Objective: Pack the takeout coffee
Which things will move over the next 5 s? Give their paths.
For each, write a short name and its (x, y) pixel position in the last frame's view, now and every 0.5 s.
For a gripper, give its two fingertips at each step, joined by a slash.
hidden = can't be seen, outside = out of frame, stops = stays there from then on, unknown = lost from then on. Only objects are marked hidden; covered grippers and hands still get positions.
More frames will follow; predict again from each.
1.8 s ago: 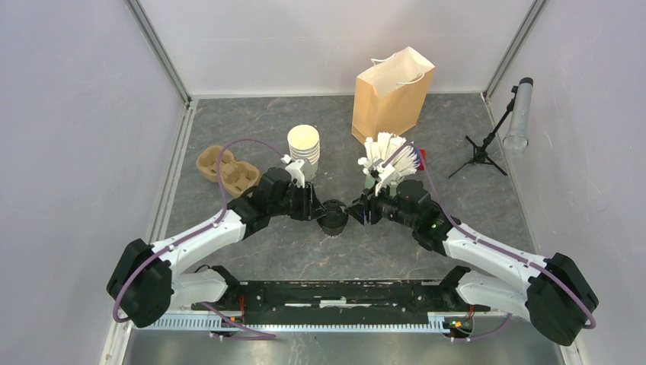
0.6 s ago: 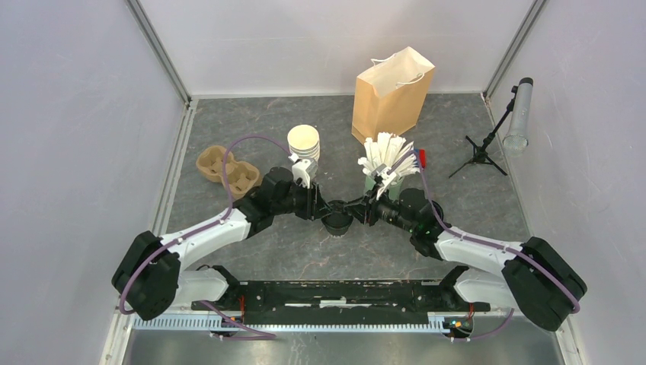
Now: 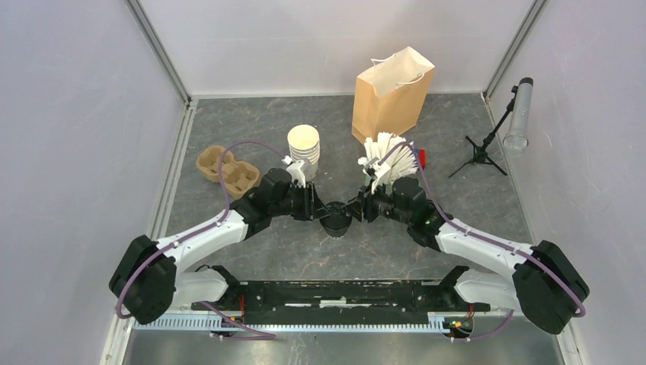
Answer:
robot's left gripper: (323, 211)/(330, 212) (311, 215)/(324, 215) (316, 211)/(325, 210) (319, 211)/(326, 210) (308, 204)/(324, 202) (293, 170)/(308, 168) (297, 184)/(306, 182) (292, 174)/(302, 171) (282, 139)/(294, 135) (282, 140)/(291, 138) (288, 137)/(288, 137)
robot's right gripper: (342, 207)/(348, 203) (344, 205)/(347, 201) (341, 221)/(344, 217) (342, 223)/(344, 220) (336, 216)/(341, 209) (333, 207)/(347, 185) (343, 210)/(360, 186) (347, 215)/(365, 192) stops

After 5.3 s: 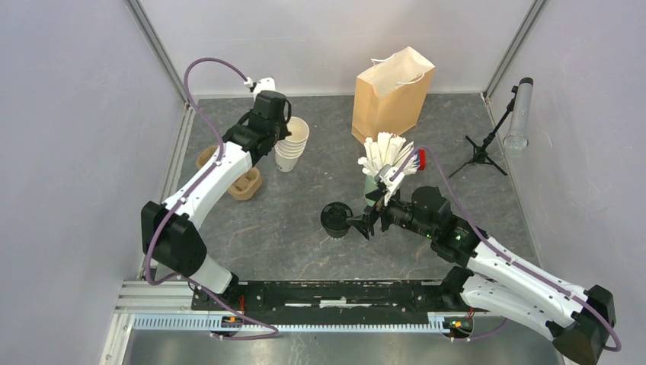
black paper cup with cream interior: (293, 137) (270, 140) (269, 136) (271, 136) (269, 138) (267, 136) (266, 122) (262, 110) (270, 138) (282, 180) (295, 221)
stack of paper cups: (291, 146) (272, 150) (273, 145) (275, 145) (272, 148) (271, 147) (273, 143) stops
robot's left gripper: (278, 127)/(278, 127) (257, 129)/(257, 129) (252, 130)/(252, 130) (255, 129)/(255, 129) (254, 132)/(254, 132) (252, 131)/(252, 131) (252, 123)/(252, 123) (243, 104)/(243, 104) (244, 137)/(244, 137) (265, 215)/(265, 215) (281, 224)/(281, 224)
robot's right gripper: (347, 219)/(364, 196) (334, 209)/(353, 190) (285, 156)/(307, 142) (278, 149)/(299, 139) (278, 139)/(298, 133) (276, 139)/(295, 135) (276, 139)/(295, 135) (274, 137)/(293, 131) (288, 138)/(308, 124) (343, 184)/(366, 169) (379, 219)/(405, 211)

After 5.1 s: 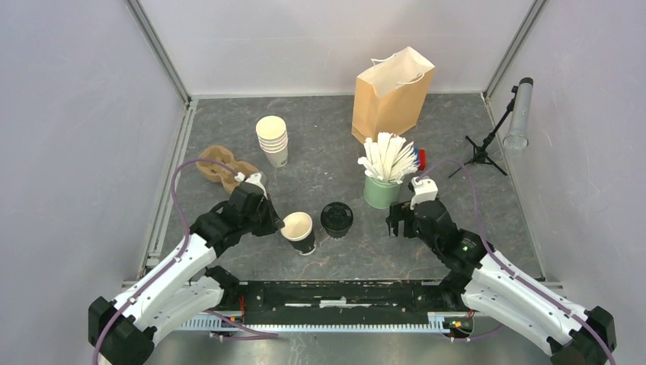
robot's left gripper: (282, 223)/(282, 223) (276, 215)/(290, 212) (267, 209)/(291, 212) stops
robot's right gripper: (387, 219)/(413, 213) (407, 215)/(418, 214) (412, 214)/(418, 213) (412, 213)/(415, 213) (415, 212)/(415, 212) (413, 213)/(415, 213) (413, 212)/(413, 212) (413, 210)/(420, 210) (413, 203)/(420, 204) stops

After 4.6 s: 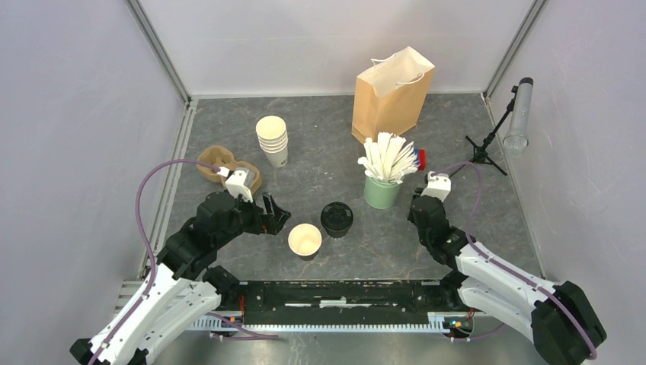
robot's right gripper: (412, 200)/(419, 201) (412, 201)/(418, 202) (414, 202)/(420, 203) (413, 204)/(417, 204) (413, 204)/(417, 205) (413, 201)/(416, 202) (414, 202)/(414, 202) (416, 200)/(416, 200) (417, 202)/(417, 202) (418, 204)/(418, 204) (429, 205)/(431, 205)

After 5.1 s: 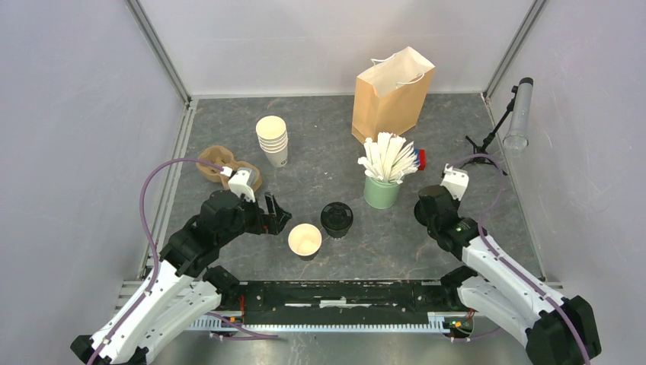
robot's right gripper: (436, 205)/(440, 206) (426, 194)/(432, 195) (418, 201)/(422, 201) (418, 201)/(419, 201) (420, 200)/(420, 200) (423, 198)/(423, 198) (421, 200)/(427, 200) (424, 197)/(430, 200) (423, 193)/(430, 197) stops

